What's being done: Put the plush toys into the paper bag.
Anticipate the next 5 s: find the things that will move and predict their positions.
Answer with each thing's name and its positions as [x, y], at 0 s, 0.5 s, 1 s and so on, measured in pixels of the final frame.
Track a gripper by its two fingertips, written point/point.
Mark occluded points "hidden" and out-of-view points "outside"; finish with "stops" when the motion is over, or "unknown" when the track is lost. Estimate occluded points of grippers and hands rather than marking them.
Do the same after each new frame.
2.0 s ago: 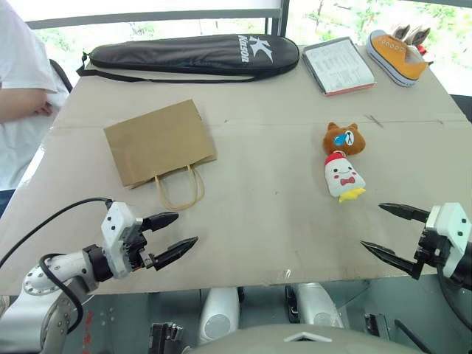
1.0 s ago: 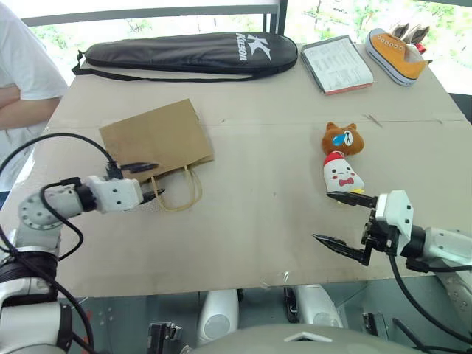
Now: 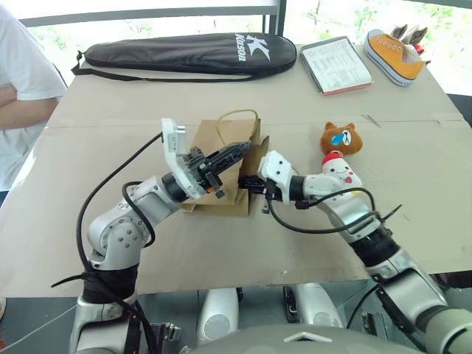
brown paper bag: [225, 167] [212, 162] [209, 159] [202, 153] [201, 153] [206, 151] [211, 153] [212, 153] [212, 154] [212, 154] [200, 159]
white plush toy with red cap: [341, 177] [338, 176] [340, 177] [339, 177] [339, 177] [332, 166] [325, 159] [316, 154] [308, 148] [326, 102] [260, 134]
brown bear plush toy: [341, 139] [337, 140] [339, 140] [339, 139] [340, 139] [342, 139] [342, 139] [335, 135] [326, 129] [316, 144] [314, 145]
left gripper: [250, 144]/[251, 147] [202, 112]/[204, 115] [219, 123]/[220, 126] [209, 109]/[211, 112] [209, 108]/[209, 111] [214, 107]/[214, 110] [223, 110]/[224, 113] [225, 113]/[225, 116] [225, 117]/[226, 120] [224, 114]/[225, 117] [228, 111]/[229, 114]
right gripper: [239, 179]/[238, 184] [222, 186]/[223, 190] [252, 148]/[240, 164] [349, 145]/[324, 164] [347, 169]/[324, 184] [345, 173]/[332, 184] [343, 157]/[322, 181] [327, 155]/[313, 171] [309, 150]/[306, 155] [323, 108]/[319, 114] [262, 132]/[261, 139]

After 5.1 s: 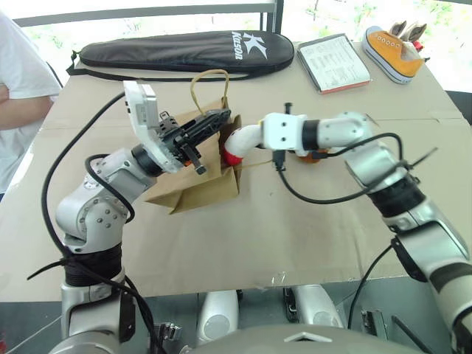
brown paper bag: [198, 160] [206, 161] [233, 154] [243, 169] [233, 179] [235, 170] [215, 164] [244, 161] [253, 161] [248, 160] [243, 158]
white plush toy with red cap: [246, 141] [236, 143] [254, 141] [251, 156] [243, 168] [240, 161] [222, 155] [242, 161] [252, 161] [249, 156] [247, 153]
brown bear plush toy: [313, 145] [313, 145] [311, 143] hidden [311, 143] [312, 143] [312, 143] [325, 124] [365, 39] [314, 105] [272, 157]
left gripper: [229, 110]/[230, 113] [246, 106]/[247, 109] [268, 96]/[269, 99] [266, 120]/[268, 123] [263, 125]/[264, 129] [242, 122]/[244, 126] [232, 109]/[233, 113] [257, 110]/[258, 113] [276, 114]/[277, 117] [273, 109]/[274, 112] [269, 106]/[270, 109]
right gripper: [249, 137]/[249, 144] [235, 139]/[236, 148] [256, 138]/[256, 144] [254, 144]/[255, 153] [250, 146]/[249, 168] [282, 116]/[271, 155] [324, 80]/[303, 104] [328, 120]/[323, 129] [373, 35]/[368, 44] [310, 96]/[310, 114] [260, 144]/[264, 172]

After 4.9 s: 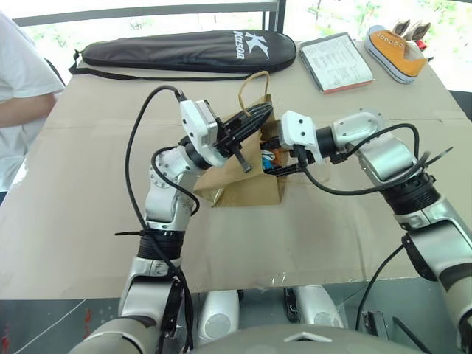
brown paper bag: [243, 159] [243, 157] [243, 158] [244, 154] [252, 138] [271, 133] [266, 122] [266, 129] [261, 131] [262, 129] [272, 122]
white plush toy with red cap: [247, 153] [247, 152] [248, 153] [250, 147] [267, 135] [288, 132] [285, 124] [285, 128] [278, 128] [275, 128] [280, 126]
brown bear plush toy: [273, 157] [268, 157] [264, 167] [259, 164] [263, 148] [277, 138] [272, 130] [271, 135] [265, 135] [259, 130] [262, 128]
left gripper: [271, 105]/[272, 108] [262, 108]/[264, 111] [258, 109]/[259, 112] [248, 106]/[250, 109] [239, 91]/[240, 94] [238, 103]/[240, 105] [237, 77]/[239, 80] [243, 79]/[243, 81] [207, 105]/[217, 121] [223, 129]/[242, 147] [237, 129]/[257, 141]
right gripper: [259, 145]/[263, 171] [264, 143]/[268, 175] [286, 146]/[282, 183] [338, 151]/[319, 171] [333, 112]/[323, 123] [327, 101]/[324, 105] [324, 89]/[322, 93] [323, 88]/[314, 96] [334, 140]/[330, 147] [281, 148]/[279, 153] [259, 150]/[257, 154]

